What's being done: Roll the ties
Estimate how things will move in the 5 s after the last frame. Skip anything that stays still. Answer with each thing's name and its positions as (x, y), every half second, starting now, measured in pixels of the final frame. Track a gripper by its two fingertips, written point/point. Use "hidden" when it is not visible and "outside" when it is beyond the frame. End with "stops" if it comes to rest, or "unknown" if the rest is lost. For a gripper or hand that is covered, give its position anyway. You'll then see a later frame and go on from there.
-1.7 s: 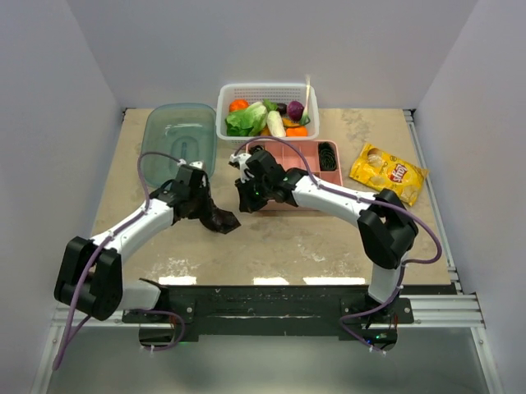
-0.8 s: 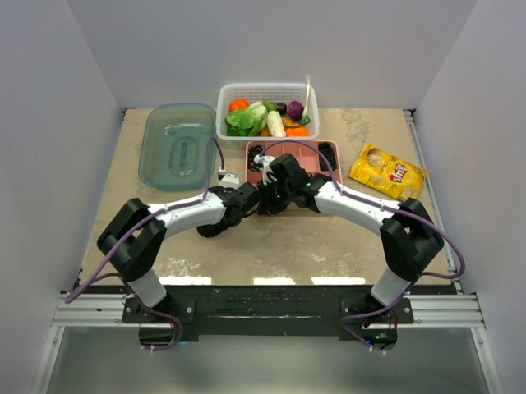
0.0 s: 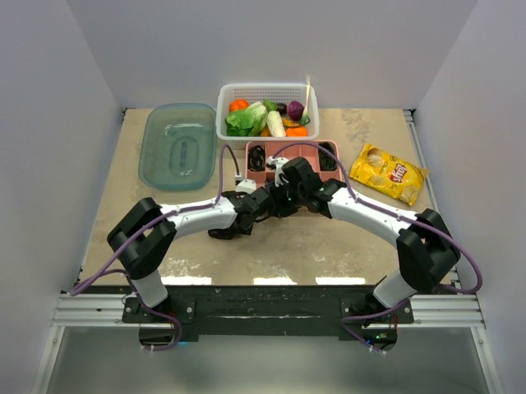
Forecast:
dark patterned tie: (226, 228) (232, 225) (233, 223) (233, 223) (234, 223) (234, 223) (235, 225) (235, 228) (236, 230) (238, 224) (237, 208)
robot's left gripper: (219, 223)/(239, 228) (228, 219)/(253, 222) (210, 208)/(236, 204) (205, 226)/(225, 218) (218, 223)/(235, 216) (225, 224)/(238, 219) (229, 229)/(238, 223) (229, 233)/(236, 228) (232, 234)/(236, 231) (234, 227)/(236, 225) (234, 209)/(236, 210)
robot's right gripper: (269, 213)/(269, 213) (268, 217)/(268, 217) (243, 228)/(257, 221) (235, 227)/(257, 223) (240, 223)/(253, 224) (241, 221)/(249, 222) (241, 223)/(247, 223) (242, 225)/(246, 225) (240, 226)/(249, 226) (248, 218)/(266, 217) (244, 208)/(259, 202)

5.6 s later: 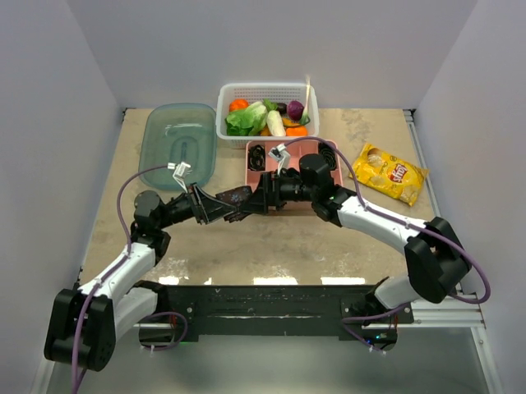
dark patterned tie: (235, 204) (235, 203) (237, 201) (244, 183) (251, 165) (256, 162) (256, 173) (257, 183) (257, 187) stops
robot's left gripper: (234, 206)/(236, 208) (234, 206)/(236, 208) (234, 204)/(237, 207) (223, 189)/(237, 192) (202, 181)/(224, 181) (196, 190)/(220, 189) (189, 196)/(215, 194) stops
robot's right gripper: (240, 208)/(252, 203) (239, 207)/(246, 204) (240, 206)/(242, 204) (243, 208)/(246, 206) (249, 181)/(255, 179) (259, 162)/(267, 162) (256, 173)/(263, 173) (256, 182)/(264, 182) (254, 192)/(262, 191) (253, 194)/(261, 193) (245, 190)/(267, 187)

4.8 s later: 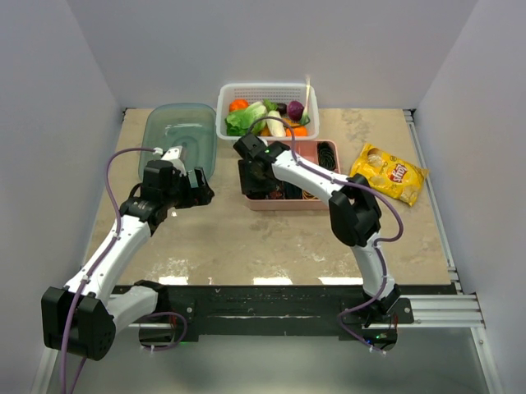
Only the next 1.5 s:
robot's left gripper: (187, 196)/(213, 193) (186, 196)/(213, 193) (181, 180)/(208, 176) (174, 182)/(198, 175)
robot's right gripper: (247, 194)/(264, 192) (241, 187)/(268, 183) (274, 159)/(305, 157) (321, 183)/(349, 181)

